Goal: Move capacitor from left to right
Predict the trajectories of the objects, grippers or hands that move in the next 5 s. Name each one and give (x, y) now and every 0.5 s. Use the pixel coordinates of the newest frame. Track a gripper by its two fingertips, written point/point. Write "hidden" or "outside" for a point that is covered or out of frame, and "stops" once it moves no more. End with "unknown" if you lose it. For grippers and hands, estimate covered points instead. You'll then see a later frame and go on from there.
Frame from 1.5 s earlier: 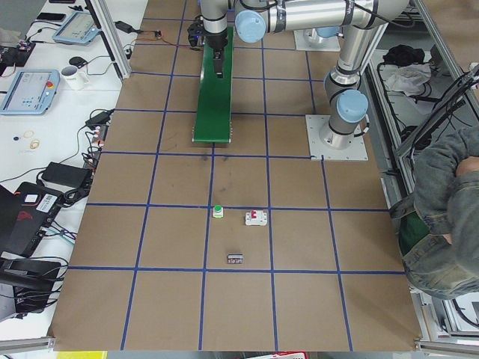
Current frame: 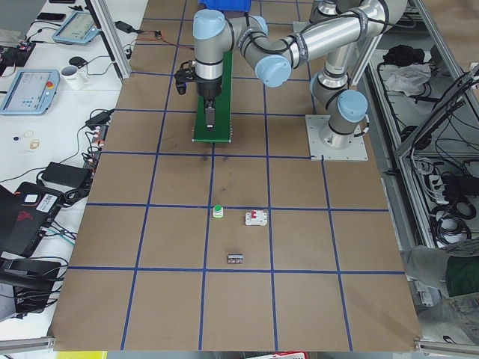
robot's left gripper: (209, 129)/(208, 113) (224, 169)/(223, 151) (236, 207)/(237, 186) (243, 238)/(245, 215) (238, 260)/(238, 237) (234, 263)/(234, 240) (231, 263)/(232, 241) (235, 268)/(236, 245) (238, 269)/(239, 247) (238, 268)/(239, 250) (238, 266)/(239, 254)

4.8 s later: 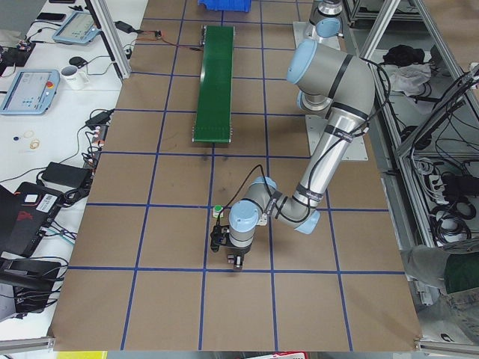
small dark capacitor: (235, 259) (235, 256) (235, 253) (234, 248) (220, 207) (207, 166) (199, 136) (203, 130) (207, 124) stops
robot's left gripper: (238, 267)/(239, 252) (238, 265)/(239, 256) (242, 268)/(243, 260) (237, 257)/(237, 248) (220, 218)/(220, 210) (205, 171)/(204, 165) (203, 137)/(203, 132) (215, 121)/(215, 116) (217, 123)/(217, 117) (212, 126)/(212, 121) (210, 128)/(210, 122)

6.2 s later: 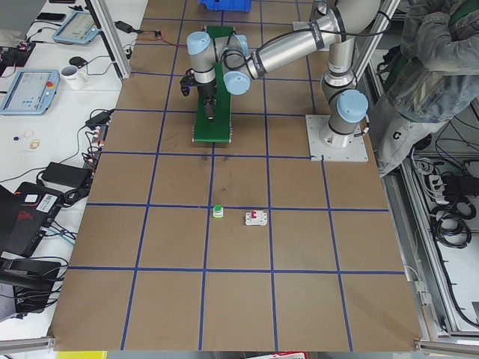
small dark capacitor: (210, 102) (210, 96) (210, 91) hidden hidden hidden (213, 66) hidden hidden hidden hidden
robot's left gripper: (212, 121)/(212, 108) (206, 119)/(206, 105) (197, 124)/(196, 111) (205, 129)/(203, 114) (216, 109)/(216, 95) (215, 97)/(217, 84) (216, 89)/(218, 77) (216, 86)/(218, 73) (215, 78)/(216, 62) stops
robot's right gripper: (217, 1)/outside (218, 10)/(220, 2) (218, 18)/(219, 11) (216, 26)/(217, 19) (214, 32)/(215, 26) (214, 38)/(215, 31) (215, 41)/(215, 34) (215, 45)/(215, 38) (215, 48)/(215, 41) (212, 52)/(213, 45) (212, 52)/(213, 49)

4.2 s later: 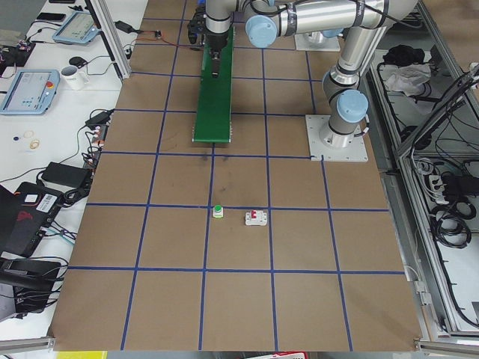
robot's right gripper: (214, 50)/(214, 43) (212, 53)/(212, 48) (213, 47)/(214, 44) (215, 4)/(215, 0) outside outside outside outside outside outside outside

